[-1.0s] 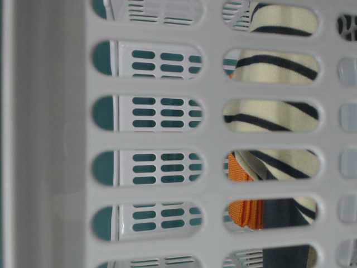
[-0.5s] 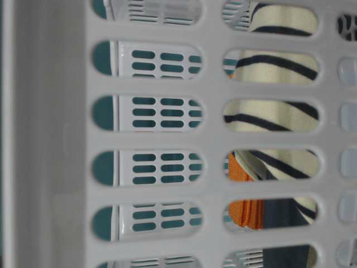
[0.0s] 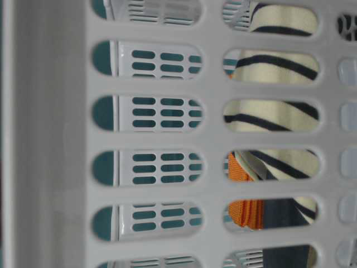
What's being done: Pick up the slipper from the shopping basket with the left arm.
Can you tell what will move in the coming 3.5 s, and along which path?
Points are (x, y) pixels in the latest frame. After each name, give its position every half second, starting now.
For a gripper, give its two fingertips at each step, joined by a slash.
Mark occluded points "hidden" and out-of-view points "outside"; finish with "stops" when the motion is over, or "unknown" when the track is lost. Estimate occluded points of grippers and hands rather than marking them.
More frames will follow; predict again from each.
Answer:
cream and navy striped slipper: (280, 137) (280, 137) (281, 137) (260, 135) (121, 131) (27, 109) (1, 92) (1, 89)
black robot gripper: outside (134, 122)/(84, 106) (233, 124)/(224, 105) (264, 125)/(271, 108) (126, 123)/(128, 109) outside outside outside

